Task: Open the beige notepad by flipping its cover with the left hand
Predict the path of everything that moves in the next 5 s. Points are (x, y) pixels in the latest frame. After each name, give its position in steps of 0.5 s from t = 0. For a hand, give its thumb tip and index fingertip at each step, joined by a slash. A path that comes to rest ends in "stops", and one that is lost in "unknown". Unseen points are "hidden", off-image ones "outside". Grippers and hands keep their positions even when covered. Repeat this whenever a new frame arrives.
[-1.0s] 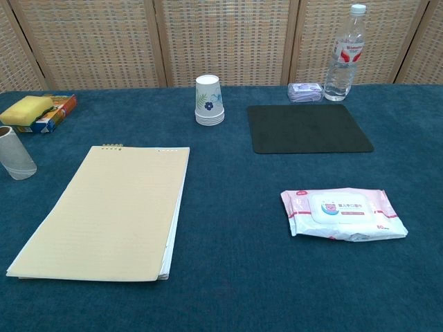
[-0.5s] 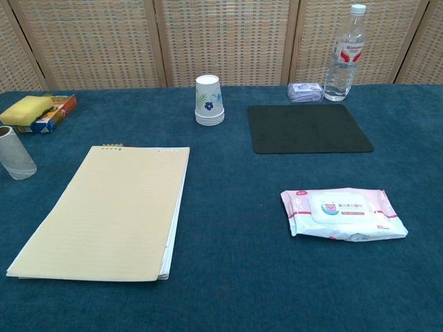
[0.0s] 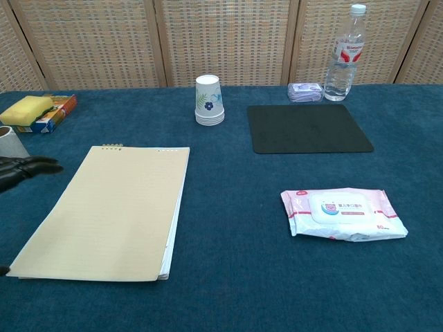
beige spiral notepad: (112, 213) (112, 213) (112, 213) (113, 211) (113, 207) (115, 199) (117, 191) (118, 187) (118, 188) (112, 206) (100, 236)
left robot hand: (9, 269)/(63, 169) (58, 286)/(108, 199) (71, 286)/(116, 203) (72, 278)/(113, 197) (71, 265)/(108, 184) (76, 243)/(113, 175) (82, 227)/(117, 165) (93, 191)/(124, 135) (104, 188)/(119, 169) (83, 200)/(89, 196) (41, 229)/(48, 227)

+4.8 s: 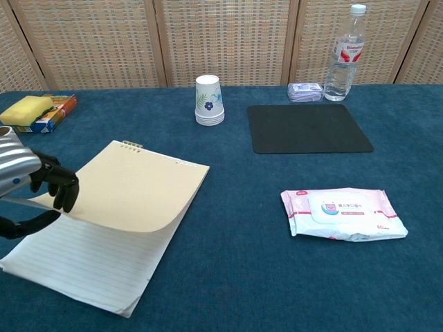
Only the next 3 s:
beige spiral notepad: (106, 223) (90, 254) (92, 235) (94, 201) (104, 217) (106, 223) (106, 223)
left robot hand: (60, 213)/(67, 211) (12, 254)/(19, 252) (31, 148)/(39, 128) (54, 64)/(58, 46) (80, 69)/(77, 21) (50, 77)/(47, 10) (23, 79)/(22, 3)

